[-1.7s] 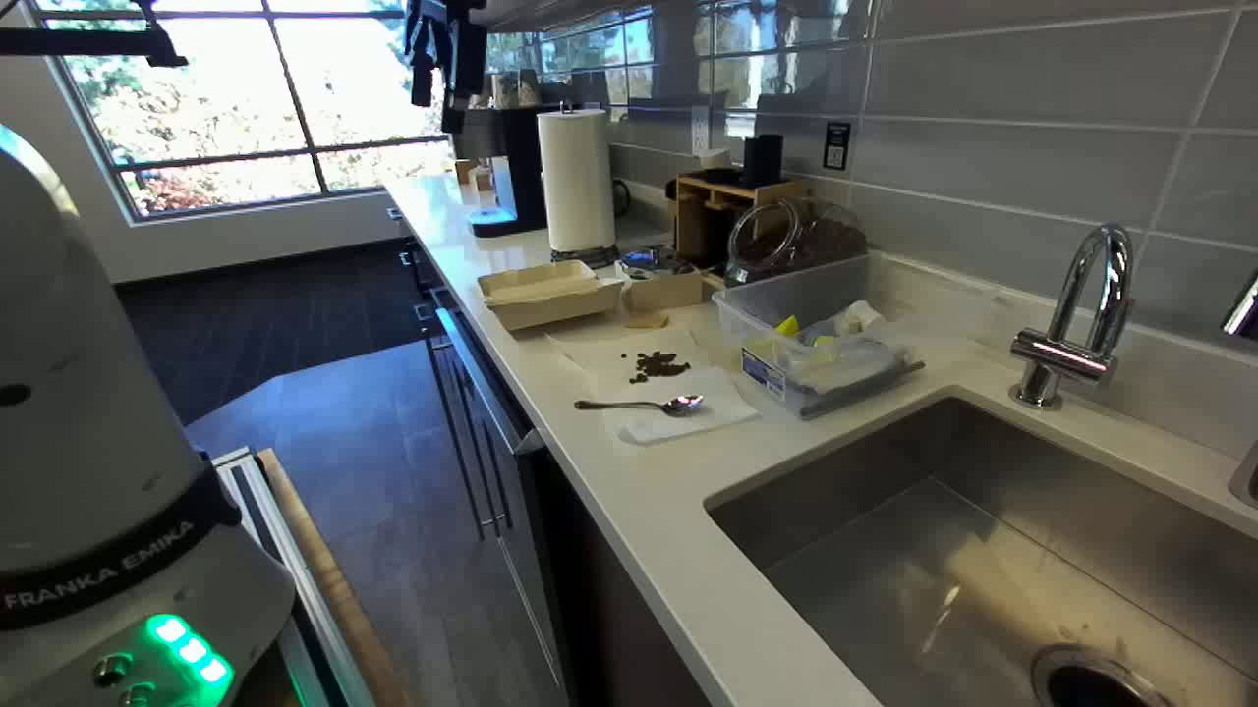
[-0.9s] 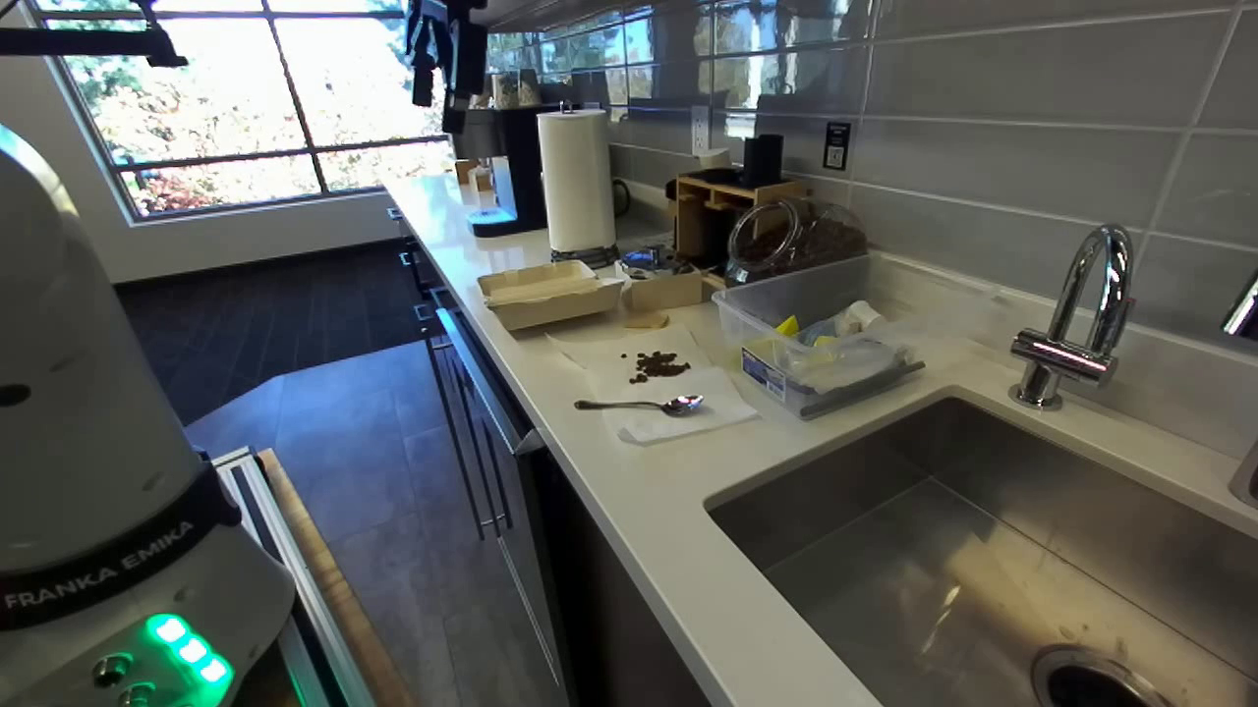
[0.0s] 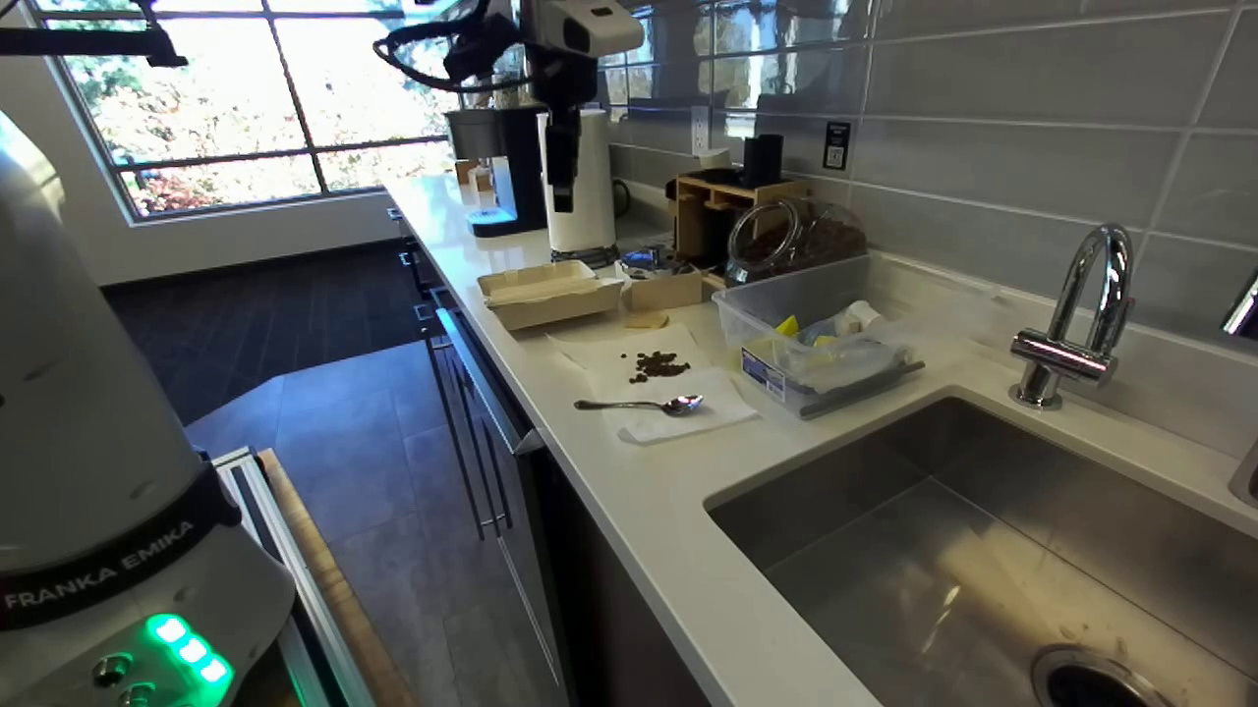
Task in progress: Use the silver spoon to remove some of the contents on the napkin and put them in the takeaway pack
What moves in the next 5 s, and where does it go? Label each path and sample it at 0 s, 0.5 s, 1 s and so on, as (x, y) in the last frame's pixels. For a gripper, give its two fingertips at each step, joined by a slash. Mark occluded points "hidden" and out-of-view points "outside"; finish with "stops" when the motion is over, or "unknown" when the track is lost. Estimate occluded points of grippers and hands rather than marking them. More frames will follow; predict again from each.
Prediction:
silver spoon: (645, 405) (645, 405) (645, 405) (645, 405) (645, 405) (645, 405) (645, 405) (645, 404) (647, 400) (642, 391) (637, 379)
gripper: (564, 210)/(567, 177) (623, 277)/(633, 245) (636, 324)/(653, 295) (631, 334)/(645, 306) (621, 369)/(633, 339) (632, 393)/(640, 368) (634, 403)/(642, 383) (638, 410)/(643, 397) (641, 405)/(643, 401) (644, 398)/(645, 395) (616, 363)/(616, 363)

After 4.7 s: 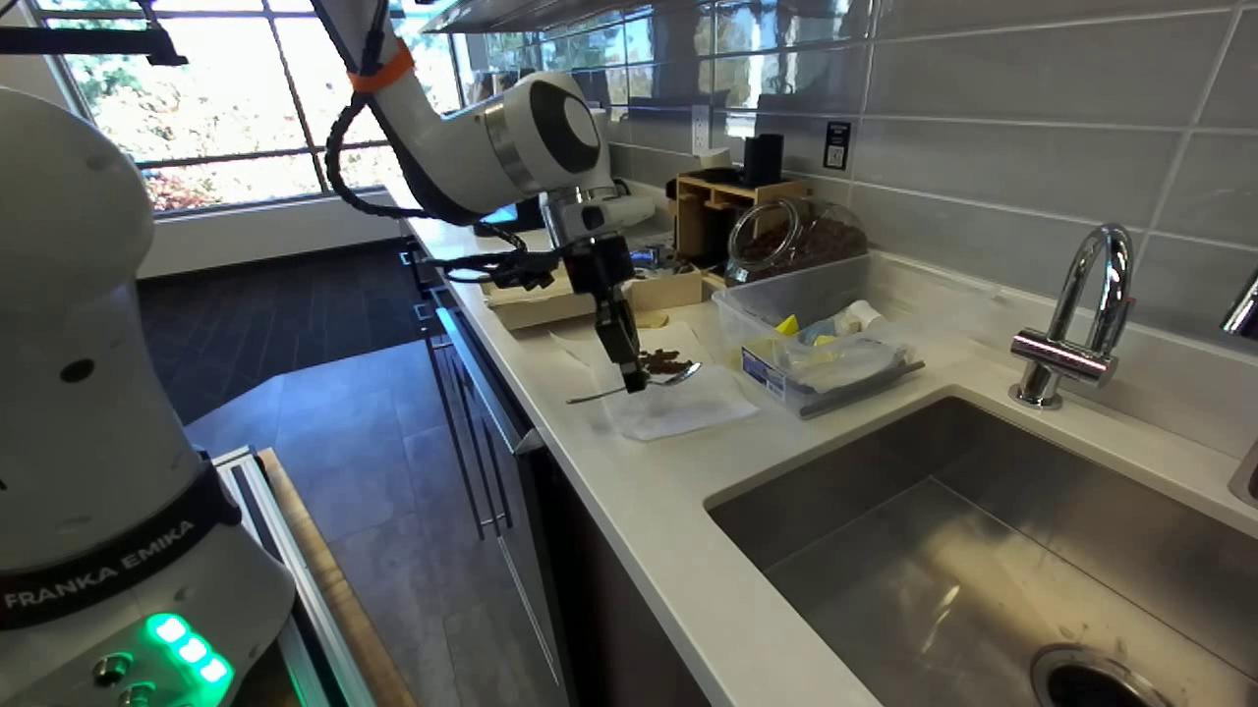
silver spoon: (639, 385) (636, 373) (633, 361) (633, 352) (643, 356) (656, 364) stops
gripper: (638, 388)/(638, 387) (610, 347)/(609, 348) (615, 350)/(614, 351) (643, 352)/(639, 353) (648, 356)/(644, 357) (667, 363)/(663, 364) stops

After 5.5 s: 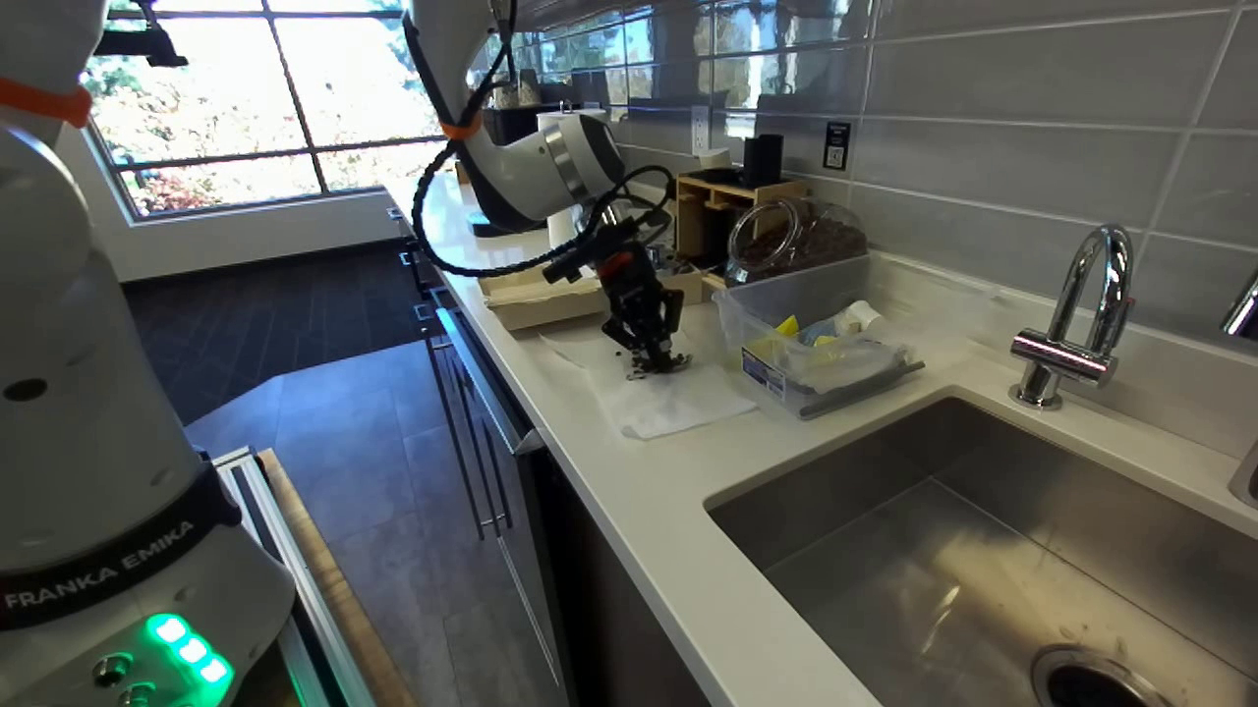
silver spoon: (658, 365) (653, 365) (647, 365) (641, 363) (637, 357) (620, 329) (592, 288) (578, 271) (564, 254) (565, 272) (579, 271)
white paper napkin: (655, 377) (649, 377) (641, 375) (632, 371) stops
pile of brown coffee beans: (653, 361) (647, 361) (639, 359) (632, 358) stops
gripper: (670, 367)/(665, 369) (664, 366)/(659, 368) (656, 366)/(651, 367) (648, 366)/(643, 367) (641, 363)/(636, 363) (629, 334)/(624, 334) (589, 286)/(583, 286) (556, 246)/(551, 246) (563, 249)/(558, 250) (566, 276)/(562, 277) (592, 275)/(588, 277)

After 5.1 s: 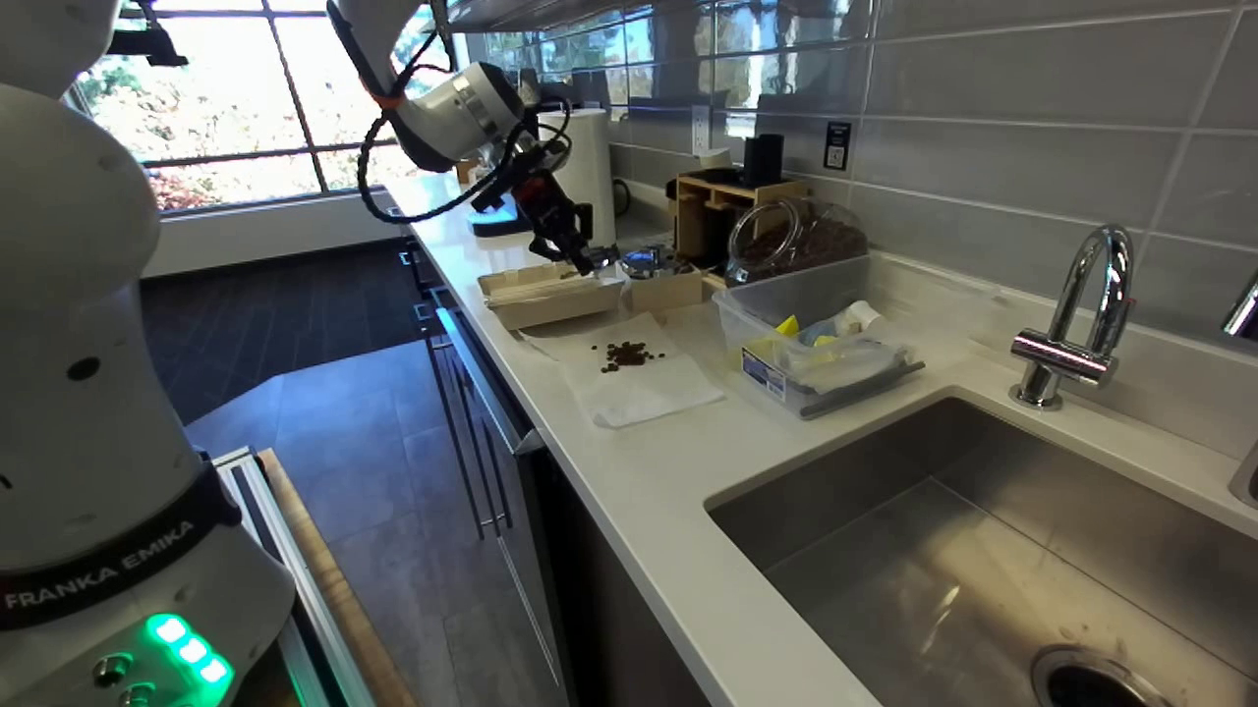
silver spoon: (584, 269) (580, 256) (582, 250) (583, 250) (595, 269) (635, 310) (647, 346) (642, 359) (644, 369) (646, 379) (645, 383)
gripper: (593, 269)/(589, 272) (586, 251)/(583, 255) (585, 244)/(583, 248) (587, 244)/(584, 248) (598, 266)/(595, 268) (644, 312)/(641, 312) (647, 349)/(644, 348) (644, 360)/(640, 358) (647, 376)/(643, 374) (648, 379)/(643, 375) (657, 377)/(630, 361)

